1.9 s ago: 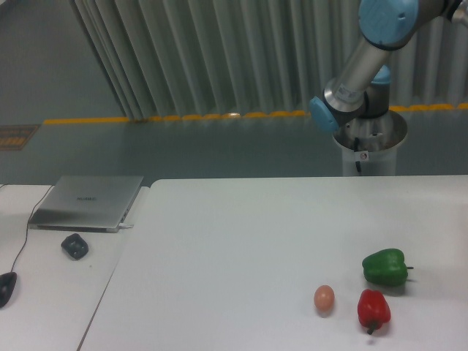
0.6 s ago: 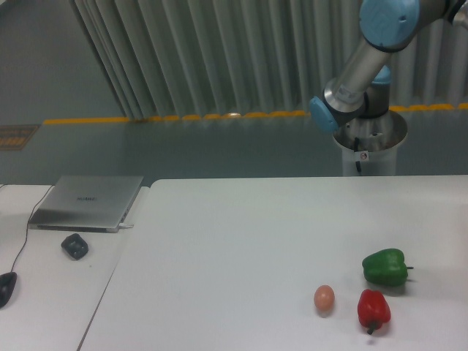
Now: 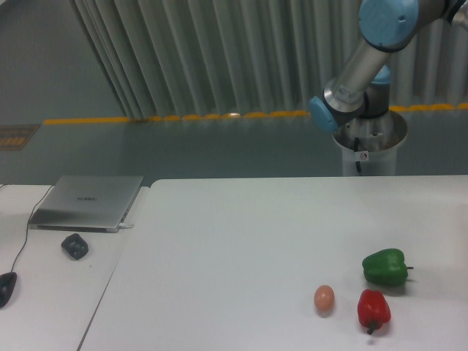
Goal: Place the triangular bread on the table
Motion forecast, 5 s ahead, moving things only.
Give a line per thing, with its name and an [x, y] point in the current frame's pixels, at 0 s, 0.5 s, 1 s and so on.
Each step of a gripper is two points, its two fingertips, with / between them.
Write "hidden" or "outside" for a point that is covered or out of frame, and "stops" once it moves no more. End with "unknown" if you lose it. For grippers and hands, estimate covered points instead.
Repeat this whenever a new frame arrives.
triangular bread: hidden hidden hidden hidden hidden [467, 261] [444, 279] [434, 295] [436, 299] [440, 300] [442, 300]
gripper: outside outside outside outside outside outside [456, 257]/[447, 251] [448, 272]/[440, 267] [456, 282]/[435, 269] outside/[432, 260] [464, 283]/[430, 255]

